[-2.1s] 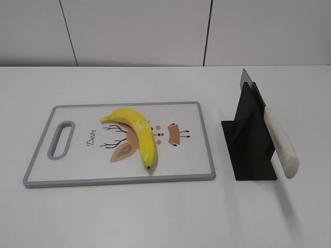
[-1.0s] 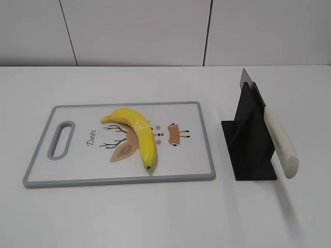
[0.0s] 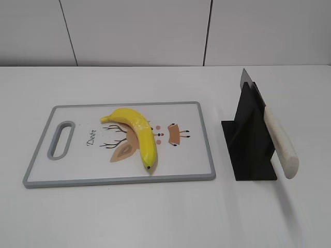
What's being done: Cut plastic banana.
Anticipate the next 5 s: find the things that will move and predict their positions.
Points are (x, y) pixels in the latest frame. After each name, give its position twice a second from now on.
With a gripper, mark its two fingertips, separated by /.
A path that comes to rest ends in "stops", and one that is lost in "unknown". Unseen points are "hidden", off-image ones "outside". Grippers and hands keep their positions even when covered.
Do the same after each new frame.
white-handled kitchen knife: (267, 119) (267, 119) (268, 119) (268, 119) (271, 115) (275, 108) (279, 100) (284, 37) (256, 16) (198, 53) (171, 68)
robot's left gripper: outside outside outside outside outside outside outside outside outside outside (30, 10)/(38, 42)
robot's right gripper: outside outside outside (274, 159)/(310, 156) (266, 165)/(293, 165) (267, 166)/(278, 167) (279, 144)/(290, 145) (291, 62)/(303, 63) (282, 47)/(289, 41) (256, 71)/(256, 63) (213, 74)/(211, 67)

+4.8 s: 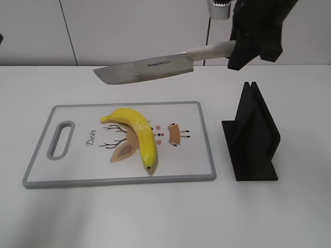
white-handled kitchen knife: (179, 62) (162, 74) (152, 80) (151, 81) (155, 92) (158, 110) (158, 115) (158, 115) (155, 113) (153, 91) (154, 75)
robot's left gripper: outside (79, 34)/(78, 64) (105, 70)/(101, 94) (104, 89)/(104, 92) (111, 97)/(111, 97) (119, 127)/(119, 127) (120, 130)/(120, 131) (120, 130)/(120, 131) (119, 129)/(119, 130) (107, 101)/(107, 101) (103, 88)/(103, 89)
robot's right gripper: (231, 69)/(229, 61) (203, 81)/(201, 74) (199, 85)/(197, 79) (197, 84)/(195, 78) (199, 94)/(197, 88) (201, 125)/(199, 120) (202, 128)/(200, 123) (202, 128)/(200, 123) (201, 125)/(200, 120) (200, 96)/(198, 90) (200, 86)/(199, 79)

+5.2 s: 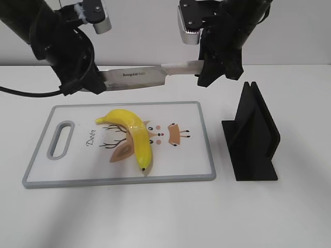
white-handled kitchen knife: (155, 75) (157, 78) (176, 65) (201, 43) (225, 38) (269, 75) (295, 87) (289, 96) (279, 110) (275, 114) (272, 117)
robot's left gripper: (105, 83)/(105, 92) (99, 40)/(110, 67) (13, 40)/(41, 51) outside outside outside stops
robot's right gripper: (201, 86)/(199, 79) (202, 85)/(200, 79) (214, 75)/(214, 68) (227, 57)/(233, 53) (246, 75)/(254, 72) (284, 111)/(295, 110) (317, 119)/(329, 120) (297, 125)/(308, 126) (283, 139)/(294, 140) (274, 147)/(291, 148) (266, 144)/(307, 144)

